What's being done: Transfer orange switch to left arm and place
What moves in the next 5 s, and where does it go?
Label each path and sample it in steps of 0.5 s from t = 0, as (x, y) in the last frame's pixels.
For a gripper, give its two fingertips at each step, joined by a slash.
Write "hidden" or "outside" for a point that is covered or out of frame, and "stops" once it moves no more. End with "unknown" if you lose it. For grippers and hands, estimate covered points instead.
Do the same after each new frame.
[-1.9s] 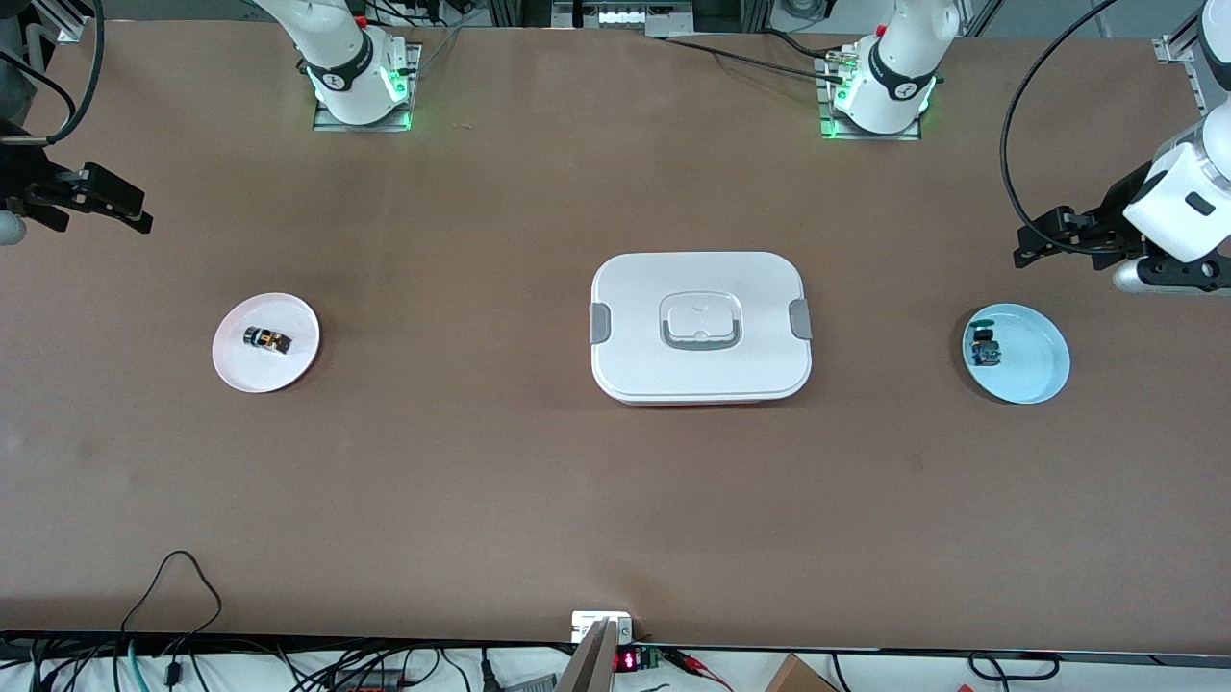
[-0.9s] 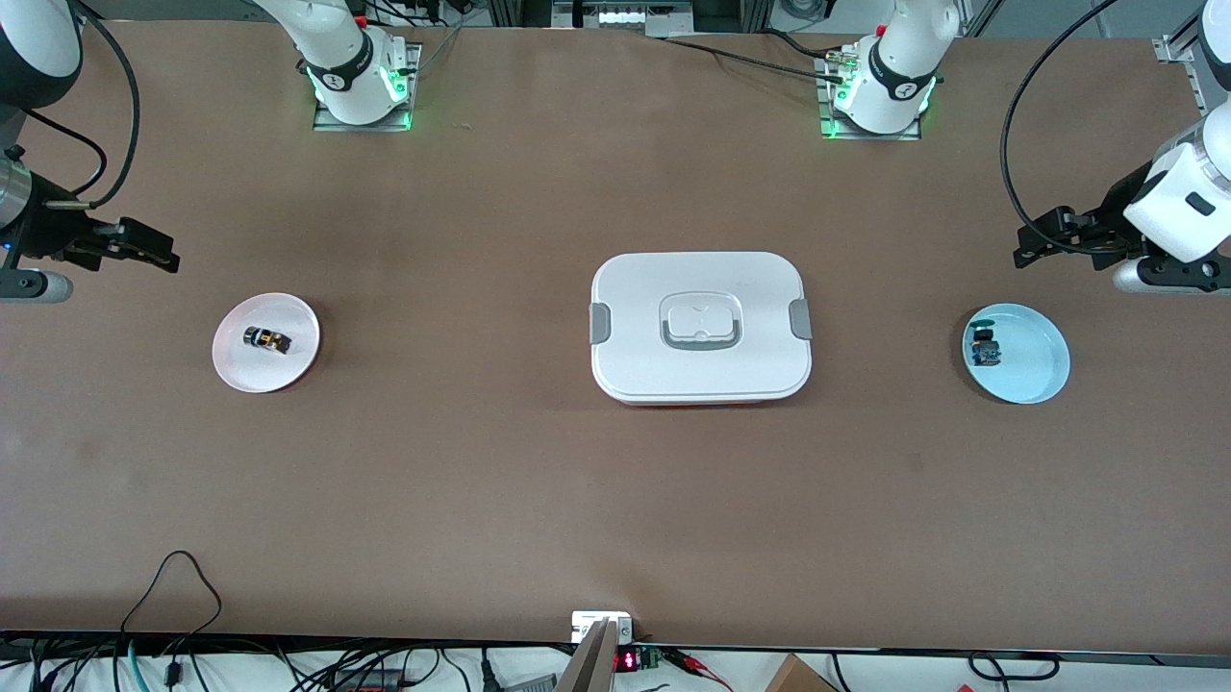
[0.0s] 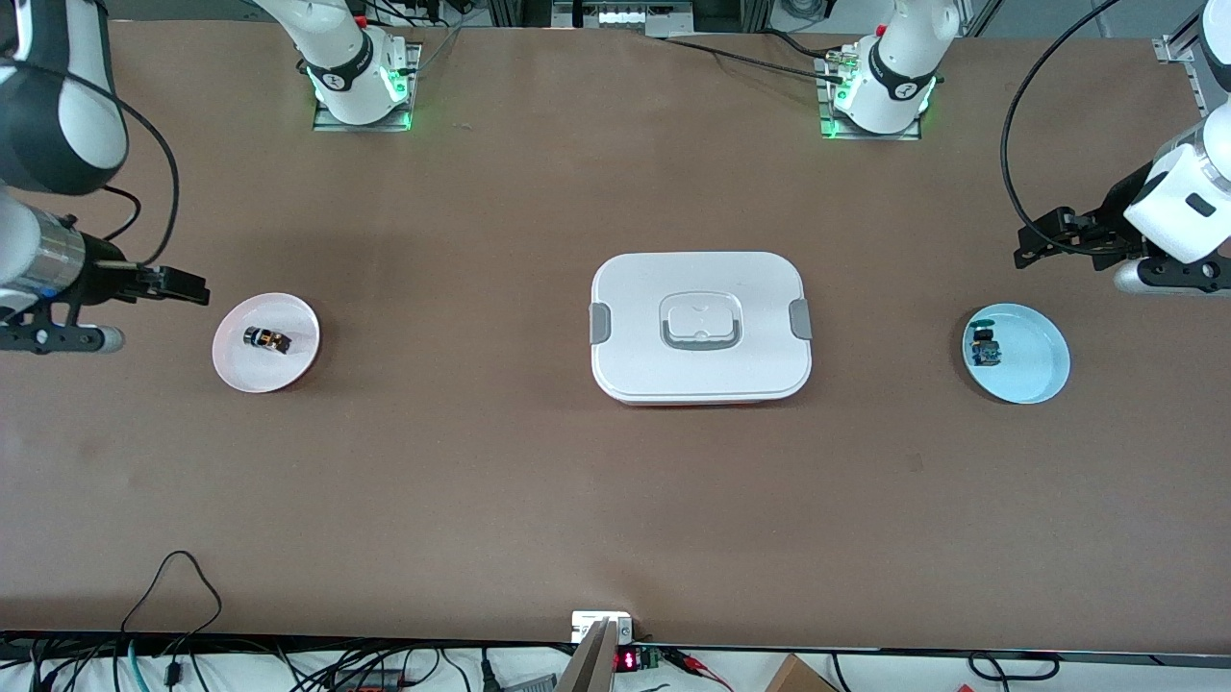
robot's right gripper: (137, 296)/(203, 298) (162, 324)/(224, 327) (187, 334)/(243, 338) (218, 347)/(269, 350) (228, 346)/(279, 349) (234, 338)/(282, 343) (240, 335)/(287, 343) (241, 336)/(287, 344) (244, 336)/(289, 344) (252, 338)/(287, 343) (241, 337)/(281, 337)

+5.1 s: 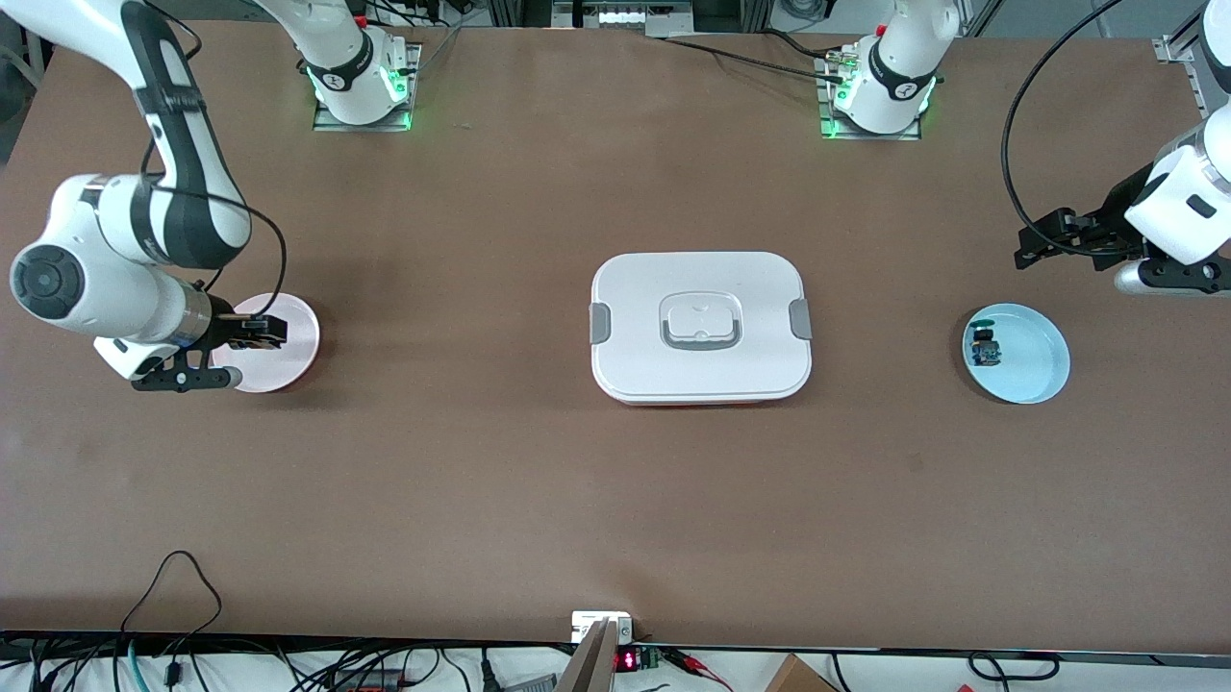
orange and black switch: (265, 333) (325, 292) (399, 257) (553, 232) (624, 212) (660, 228) (683, 220) (693, 215) (694, 215) (699, 213) (706, 211)
robot's left gripper: (1019, 262)/(1091, 265) (1020, 263)/(1092, 265) (1021, 254)/(1093, 256) (980, 217)/(1002, 224) (901, 235)/(895, 233) (767, 241)/(770, 238) (692, 248)/(698, 241) (694, 220)/(701, 211) (680, 216)/(688, 209) stops
robot's right gripper: (238, 338)/(280, 337) (284, 324)/(330, 306) (389, 285)/(432, 247) (540, 272)/(576, 219) (625, 248)/(647, 188) (666, 272)/(679, 211) (693, 258)/(704, 192) (705, 251)/(715, 185) (708, 249)/(717, 185) (708, 248)/(718, 183) (699, 260)/(711, 177)

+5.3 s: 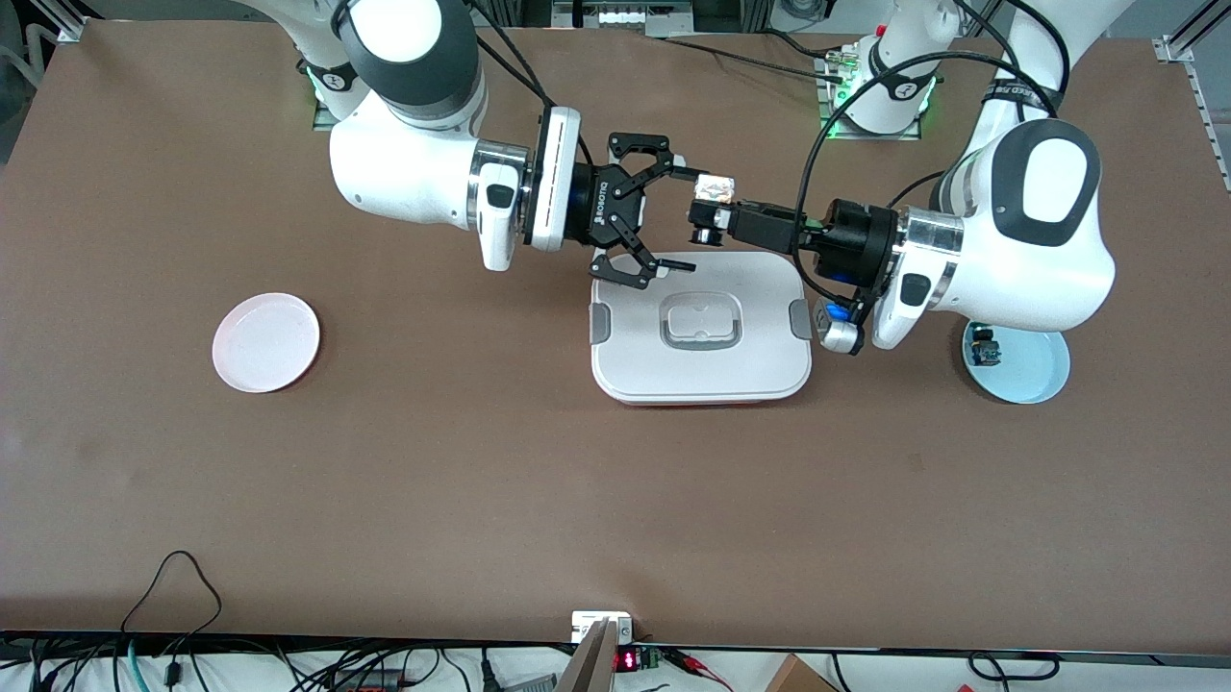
orange and black switch: (710, 210) (816, 205) (925, 219) (1016, 247) (1030, 300) (1038, 327) (1046, 352) stops
robot's left gripper: (693, 210)/(697, 206) (778, 202)/(783, 200) (915, 219)/(928, 218) (995, 250)/(1018, 248) (1012, 301)/(1037, 300) (1032, 334)/(1056, 336) (1030, 353)/(1053, 356) (1028, 358)/(1051, 361) (1028, 358)/(1056, 362) (1029, 365)/(1086, 376) (1050, 341)/(1119, 350)
robot's right gripper: (694, 265)/(707, 181) (617, 295)/(632, 210) (486, 322)/(489, 241) (423, 321)/(424, 248) (391, 314)/(396, 251) (345, 319)/(373, 281) (293, 306)/(342, 282) (214, 304)/(277, 285) (153, 285)/(225, 269) (98, 270)/(170, 275) (72, 242)/(145, 254)

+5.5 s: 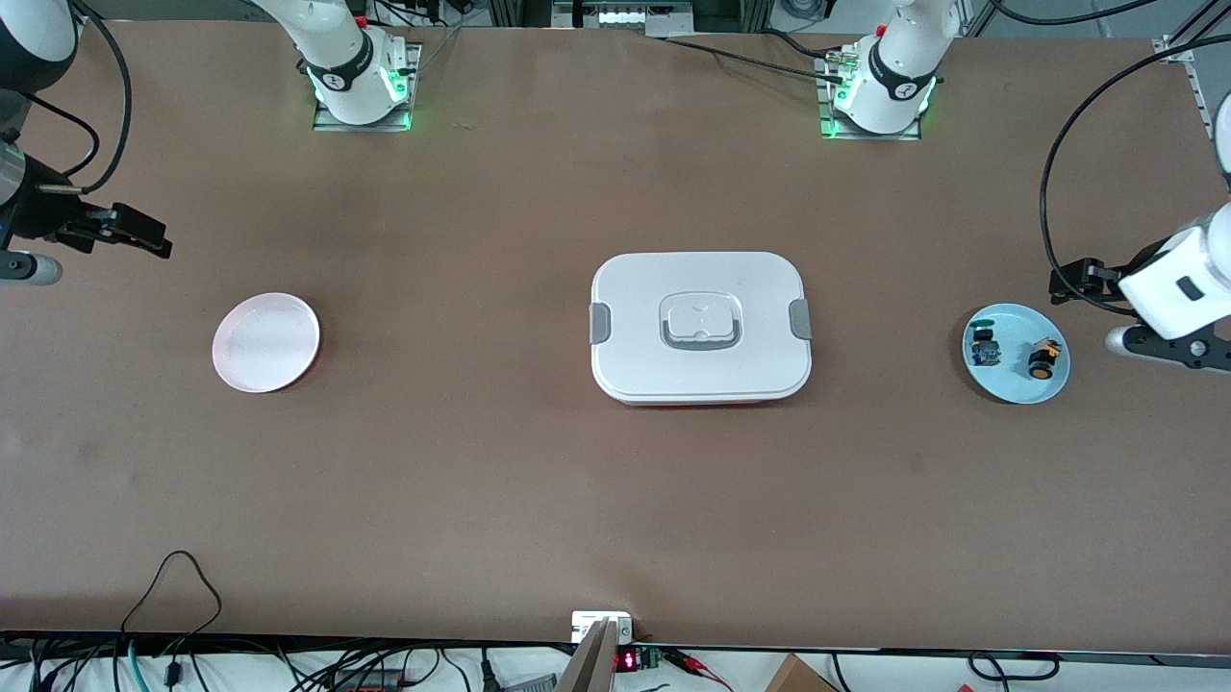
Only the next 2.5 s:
robot's left gripper: (1057, 297)/(1136, 310) (1041, 261)/(1117, 278) (1021, 233)/(1094, 240) stops
robot's right gripper: (94, 247)/(164, 252) (75, 231)/(149, 235) (71, 233)/(146, 238) stops

